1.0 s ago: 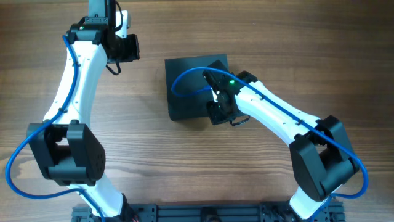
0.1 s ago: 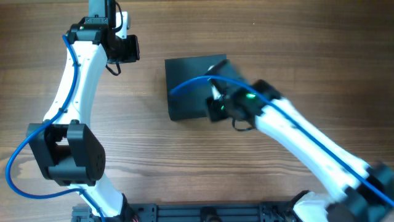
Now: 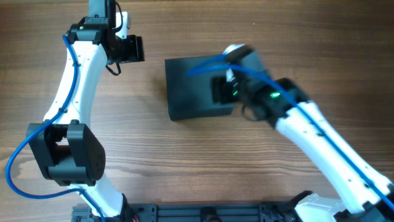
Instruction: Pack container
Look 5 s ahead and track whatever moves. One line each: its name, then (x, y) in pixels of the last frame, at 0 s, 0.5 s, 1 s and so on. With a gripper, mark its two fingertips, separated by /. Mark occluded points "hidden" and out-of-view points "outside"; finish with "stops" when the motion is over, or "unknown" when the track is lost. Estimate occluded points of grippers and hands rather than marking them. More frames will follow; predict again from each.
robot's left gripper: (123, 55)/(143, 53) (100, 34)/(132, 29) (70, 44)/(109, 37) (82, 100)/(119, 95) (86, 113)/(122, 108) (88, 120)/(124, 115) (88, 120)/(124, 115) (88, 120)/(124, 115) (88, 120)/(124, 115) (88, 120)/(124, 115) (90, 133)/(126, 131)
robot's right gripper: (210, 90)/(231, 86) (294, 28)/(331, 34) (319, 65)/(360, 73) (294, 113)/(328, 118) (293, 114)/(327, 119) (293, 115)/(327, 119) (304, 123)/(345, 121) (276, 116)/(310, 110) stops

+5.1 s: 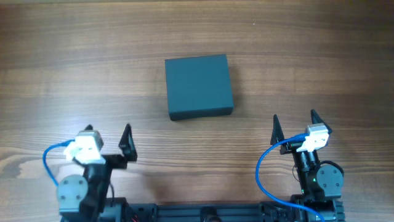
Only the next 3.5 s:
robot's left gripper: (92, 127)/(128, 126) (98, 118)/(131, 116) (104, 118)/(136, 118) stops

